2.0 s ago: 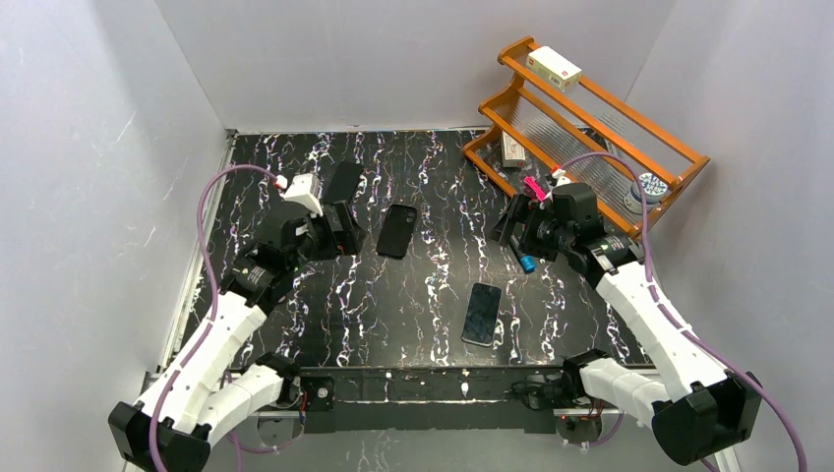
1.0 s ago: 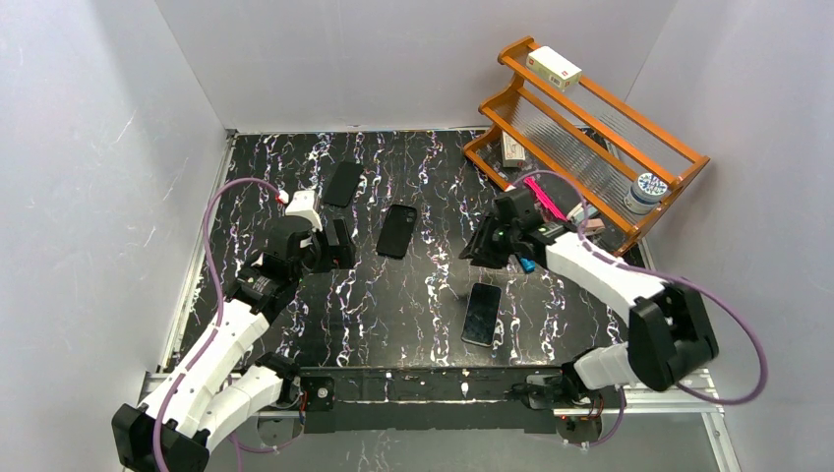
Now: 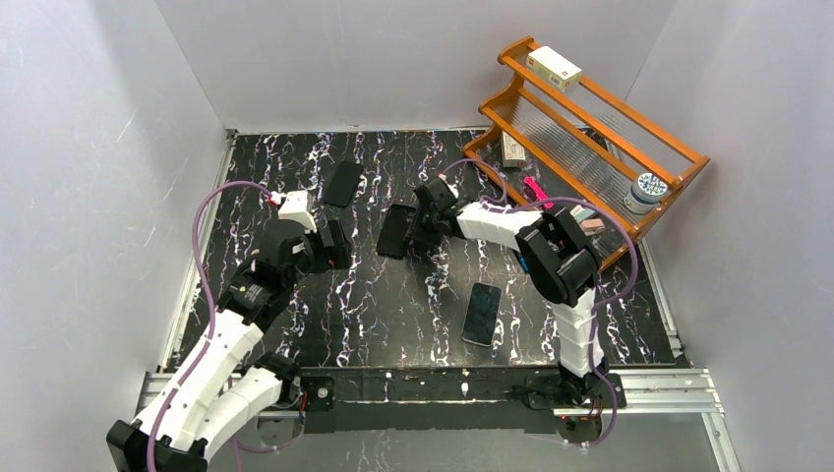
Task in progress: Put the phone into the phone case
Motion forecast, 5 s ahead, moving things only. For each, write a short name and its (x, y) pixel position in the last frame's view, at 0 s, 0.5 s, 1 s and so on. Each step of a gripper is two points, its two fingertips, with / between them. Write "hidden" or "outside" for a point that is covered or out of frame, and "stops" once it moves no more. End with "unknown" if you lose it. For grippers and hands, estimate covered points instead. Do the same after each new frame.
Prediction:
black phone case: (396, 231) (395, 231) (408, 271) (416, 289) stops
robot's left gripper: (309, 246)/(349, 243) (310, 246)/(350, 243) (310, 248)/(350, 245) (311, 250)/(351, 248) (311, 252)/(351, 250) (313, 252)/(353, 251) (315, 253)/(354, 252) (318, 255)/(357, 251) (356, 286)/(383, 280) (384, 296)/(403, 292) (397, 297)/(407, 296)
robot's right gripper: (407, 240)/(414, 243) (409, 243)/(409, 243) (427, 274)/(427, 274) (434, 300)/(439, 301) (440, 297)/(475, 308) (466, 309)/(501, 322) (467, 315)/(502, 325) (471, 317)/(499, 323) (469, 318)/(497, 323) (458, 316)/(484, 322) (456, 319)/(482, 324)

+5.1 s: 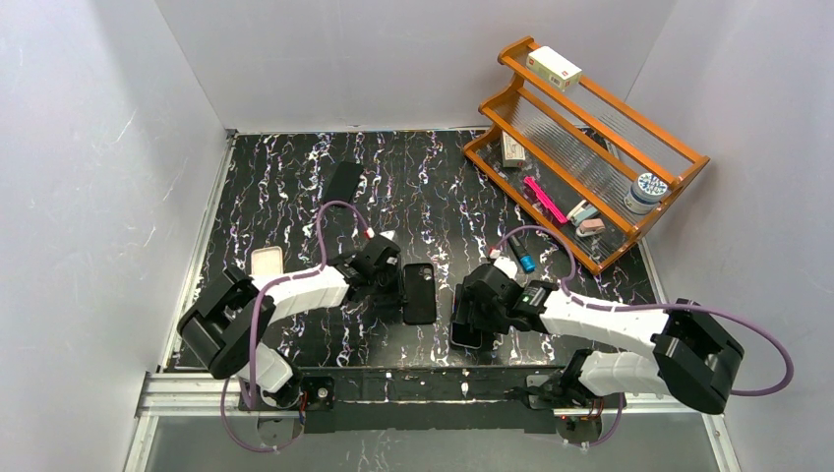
silver-edged smartphone: (469, 316) (467, 317) (442, 308) (423, 301) stops
robot's left gripper: (402, 298)/(406, 298) (404, 307)/(406, 307) (383, 300)/(406, 292) (362, 289)/(393, 275) (368, 298)/(392, 288) (380, 298)/(397, 290) (383, 296)/(397, 289) (383, 300)/(398, 292) (395, 307)/(407, 301) (406, 310)/(412, 308) (407, 310)/(417, 306)
robot's right gripper: (455, 319)/(481, 326) (453, 320)/(479, 327) (436, 309)/(461, 313) (408, 307)/(432, 311) (404, 304)/(427, 310) (405, 301)/(433, 310) (410, 298)/(436, 304) (426, 301)/(442, 305) (428, 304)/(440, 308) (432, 311)/(438, 313) (433, 311)/(440, 313)

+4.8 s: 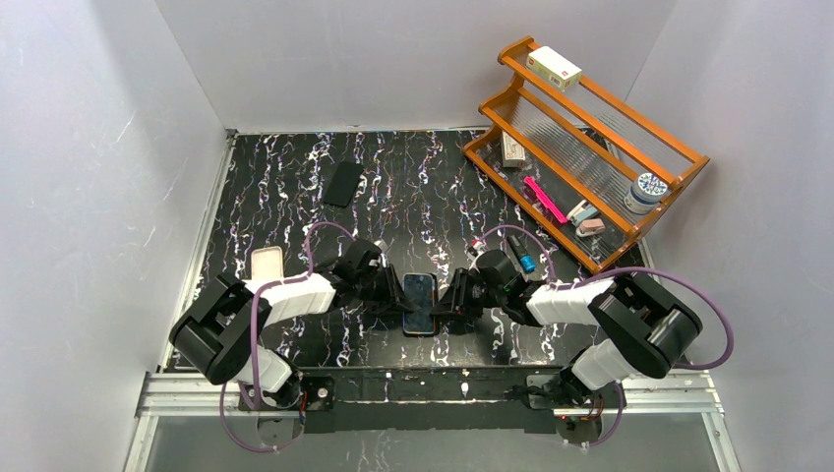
black phone case: (420, 305) (422, 304) (422, 304) (423, 304) (424, 304) (431, 307) stops
silver-edged smartphone: (418, 304) (422, 303) (422, 303) (423, 303) (424, 303) (431, 307) stops
robot's left gripper: (408, 310)/(413, 308) (409, 309)/(417, 305) (406, 304)/(419, 299) (410, 302)/(415, 301) (411, 303)/(416, 301) (413, 308)/(422, 304) (417, 312)/(428, 309) (419, 315)/(425, 314) stops
robot's right gripper: (432, 311)/(439, 313) (437, 303)/(444, 306) (439, 303)/(444, 305) (437, 303)/(440, 305) (436, 302)/(440, 305) (439, 301)/(444, 304) (446, 306)/(452, 308) (451, 312)/(455, 314) stops

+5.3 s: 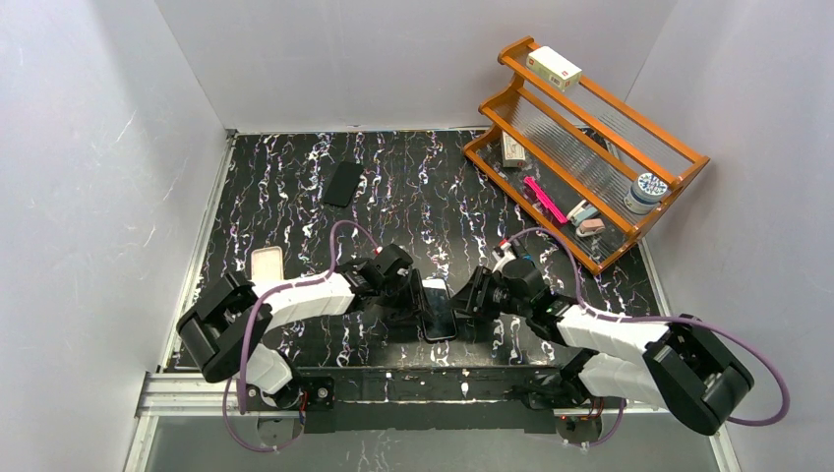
black phone case: (437, 309) (437, 309) (438, 310) (432, 310) (426, 309) (427, 309) (428, 304) (427, 286) (431, 273) stops
silver-edged smartphone: (437, 309) (437, 309) (438, 309) (432, 309) (426, 308) (427, 308) (428, 304) (427, 286) (431, 273) stops
robot's left gripper: (418, 320)/(432, 315) (421, 314)/(426, 312) (425, 317)/(426, 317) (421, 320)/(423, 319) (416, 325)/(419, 323) (418, 325)/(421, 323) (416, 320)/(424, 317) (399, 282)/(420, 270) (413, 267)/(426, 258) (421, 257)/(423, 255) (417, 262)/(420, 259)
robot's right gripper: (446, 303)/(457, 308) (449, 303)/(462, 307) (442, 302)/(452, 307) (441, 296)/(449, 302) (433, 296)/(438, 302) (433, 307)/(438, 311) (436, 311)/(437, 312) (434, 290)/(435, 291) (439, 279)/(439, 281) (442, 278)/(442, 280) (439, 279)/(437, 285)

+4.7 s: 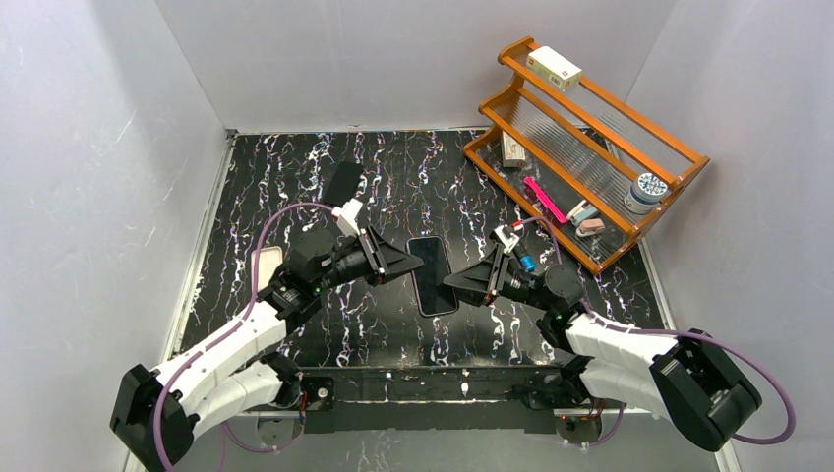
black phone case: (433, 276) (432, 268) (433, 260) (434, 258) (434, 261) (436, 252) (436, 248) (436, 257) (438, 284) (438, 292) (438, 296)
silver-edged smartphone: (433, 276) (432, 268) (433, 260) (434, 258) (434, 261) (436, 252) (436, 248) (436, 257) (438, 284) (438, 292) (438, 296)
robot's left gripper: (419, 262)/(422, 259) (417, 258)/(421, 255) (418, 248)/(423, 239) (421, 243)/(421, 242) (419, 249)/(421, 247) (415, 264)/(422, 255) (419, 265)/(421, 262) (414, 273)/(420, 269) (403, 263)/(420, 253) (414, 259)/(422, 254) (414, 258)/(417, 257)
robot's right gripper: (443, 278)/(440, 285) (435, 280)/(435, 282) (439, 267)/(438, 269) (440, 265)/(439, 267) (437, 270)/(436, 271) (440, 256)/(440, 257) (440, 253)/(440, 255) (440, 262)/(440, 263) (441, 290)/(441, 291) (444, 302)/(443, 303) (442, 304)/(441, 304)

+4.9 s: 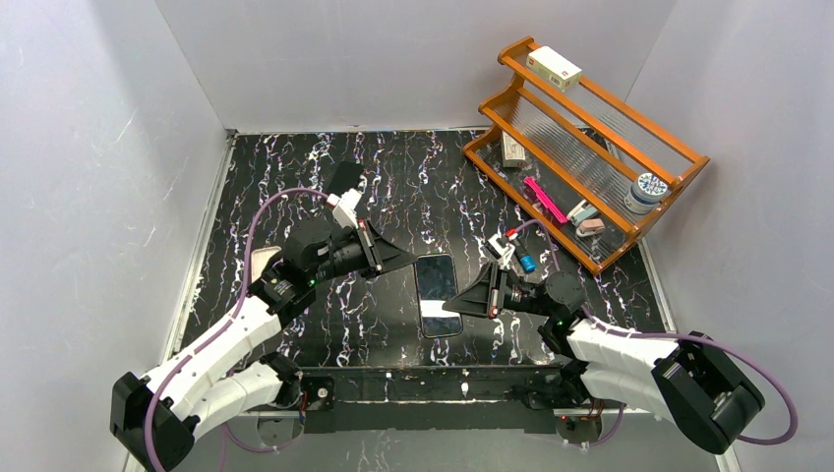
black phone case: (438, 296) (437, 293) (435, 297) (435, 310) (436, 310) (433, 310) (432, 305) (431, 293) (423, 282) (420, 258) (429, 250)
silver-edged smartphone: (438, 296) (437, 293) (435, 297) (435, 310) (436, 310) (433, 310) (432, 305) (431, 293) (423, 282) (420, 258) (429, 250)
robot's left gripper: (415, 257)/(416, 257) (415, 261)/(425, 257) (422, 262)/(424, 262) (426, 276)/(426, 276) (423, 275)/(425, 275) (418, 276)/(420, 276) (415, 274)/(417, 274) (406, 281)/(419, 276) (413, 285)/(415, 284) (378, 278)/(410, 275) (354, 281)/(390, 283)
robot's right gripper: (442, 304)/(441, 304) (441, 300)/(440, 300) (440, 300)/(438, 300) (437, 288)/(436, 287) (437, 286)/(437, 286) (435, 284)/(436, 284) (436, 301)/(437, 302) (437, 292)/(437, 292) (431, 280)/(431, 280) (427, 259)/(427, 259) (434, 246)/(434, 246)

